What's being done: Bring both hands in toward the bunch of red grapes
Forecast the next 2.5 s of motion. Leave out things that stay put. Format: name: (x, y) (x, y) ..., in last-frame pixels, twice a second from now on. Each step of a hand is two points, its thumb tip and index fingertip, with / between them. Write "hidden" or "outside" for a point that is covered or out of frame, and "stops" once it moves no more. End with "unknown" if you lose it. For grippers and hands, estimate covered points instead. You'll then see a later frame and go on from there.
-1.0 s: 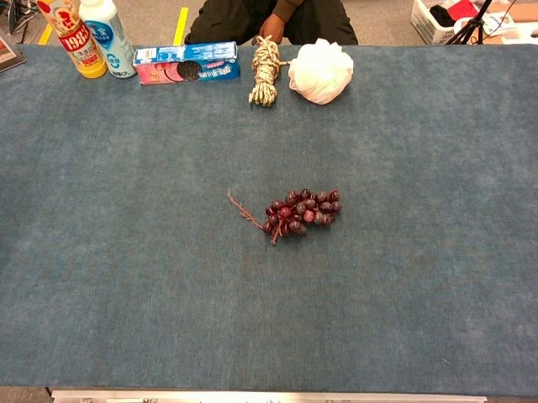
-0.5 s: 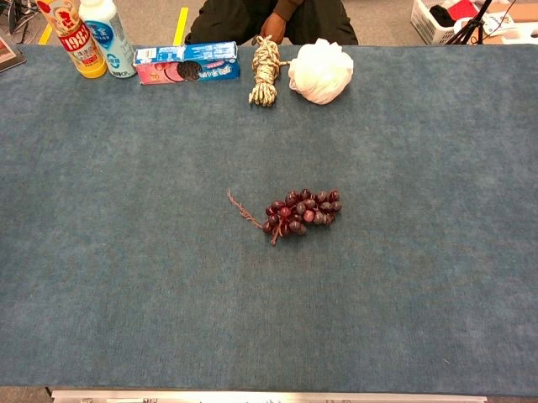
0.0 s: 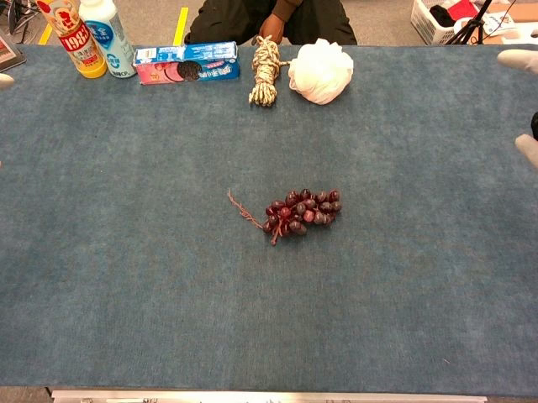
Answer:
left robot hand: (0, 163)/(13, 81) (45, 166)/(81, 101) (68, 170)/(107, 98) (62, 163)/(94, 80) (51, 162)/(75, 73) (65, 186)/(97, 102)
right robot hand: (518, 139)/(499, 57) (458, 157)/(396, 109) (450, 167)/(385, 118) (456, 160)/(393, 102) (446, 169)/(382, 112) (428, 196)/(358, 146)

